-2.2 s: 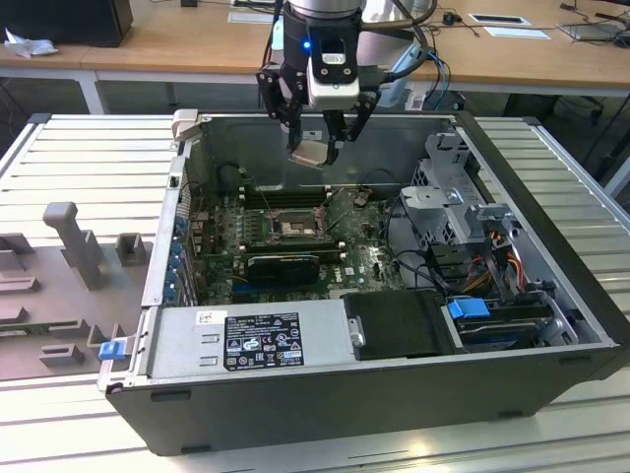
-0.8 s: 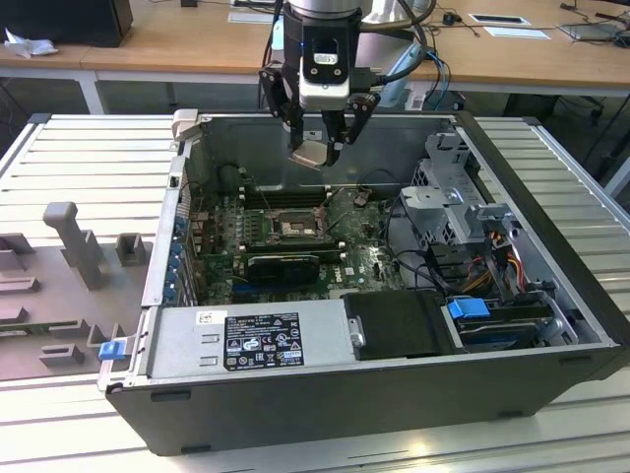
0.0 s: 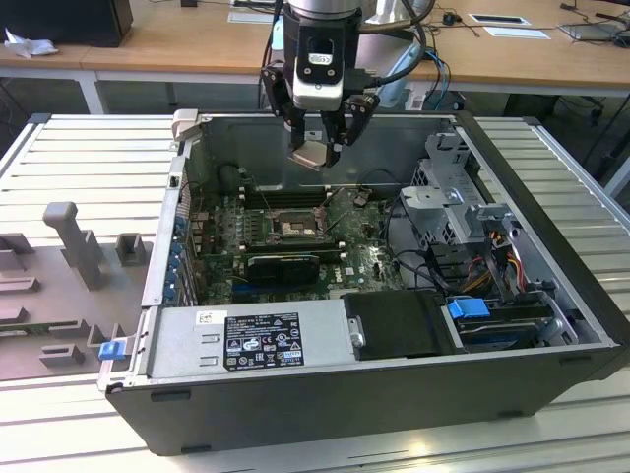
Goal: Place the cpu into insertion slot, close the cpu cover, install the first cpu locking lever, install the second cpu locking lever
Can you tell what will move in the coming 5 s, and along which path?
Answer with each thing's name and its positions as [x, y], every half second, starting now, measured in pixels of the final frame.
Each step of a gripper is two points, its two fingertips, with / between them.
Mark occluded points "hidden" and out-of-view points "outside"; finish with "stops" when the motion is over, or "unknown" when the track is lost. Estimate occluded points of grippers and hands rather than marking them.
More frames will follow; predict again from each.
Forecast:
gripper: [330, 165]/[301, 151] [330, 165]/[302, 151] [330, 167]/[304, 152] [327, 168]/[301, 152] [324, 168]/[299, 152] [324, 169]/[300, 152] [323, 169]/[300, 152] [322, 171]/[301, 153] [321, 173]/[302, 154] stops

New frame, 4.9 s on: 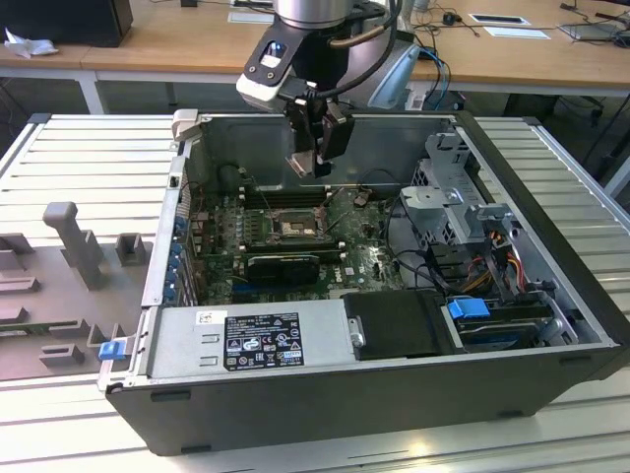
silver CPU chip: [307, 163] [307, 165] [308, 168] [308, 170] [308, 172] [308, 175] [307, 178] [306, 182] [306, 184] [306, 187] [304, 191]
gripper: [320, 176]/[304, 156] [319, 178]/[307, 158] [318, 180]/[308, 159] [317, 182]/[310, 161] [315, 186]/[310, 165] [314, 189]/[309, 168] [314, 193]/[309, 171] [313, 197]/[308, 175] [313, 198]/[308, 177] [312, 201]/[308, 179] [311, 204]/[306, 183]

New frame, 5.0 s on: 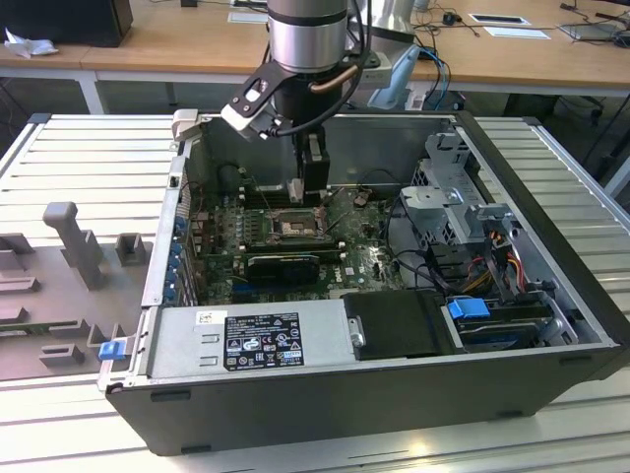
silver CPU chip: [304, 191] [302, 197] [300, 204] [300, 209] [299, 213] [298, 216] [297, 219] stops
gripper: [311, 204]/[306, 183] [308, 211]/[303, 189] [306, 219]/[302, 198] [306, 223]/[301, 202] [304, 227]/[300, 206] [302, 230]/[299, 210] [300, 233]/[297, 212] stops

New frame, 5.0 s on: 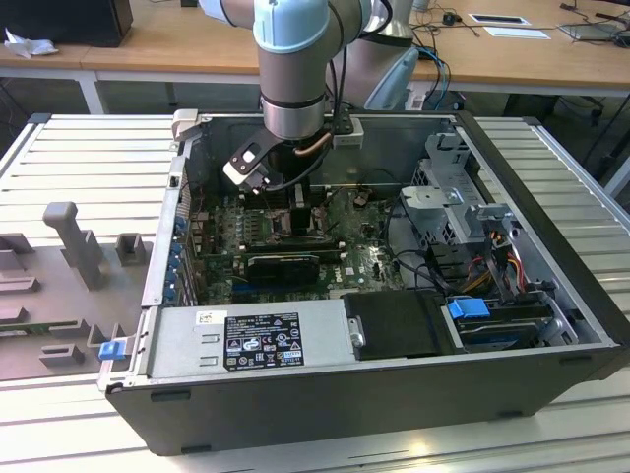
gripper: [299, 237]/[297, 217] [299, 237]/[297, 217] [299, 238]/[297, 215] [299, 237]/[297, 214] [300, 232]/[297, 209] [299, 228]/[298, 212] [298, 219]/[298, 219] stops

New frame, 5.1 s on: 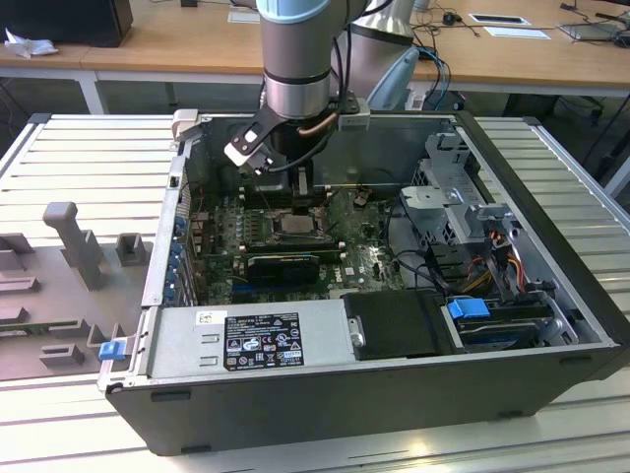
gripper: [301, 215]/[301, 215] [301, 214]/[301, 214] [301, 212]/[301, 212] [301, 211]/[301, 211] [301, 210]/[301, 210] [301, 208]/[301, 208] [302, 201]/[302, 201] [303, 196]/[303, 196] [304, 190]/[304, 190] [315, 190]/[315, 190] [331, 190]/[331, 190]

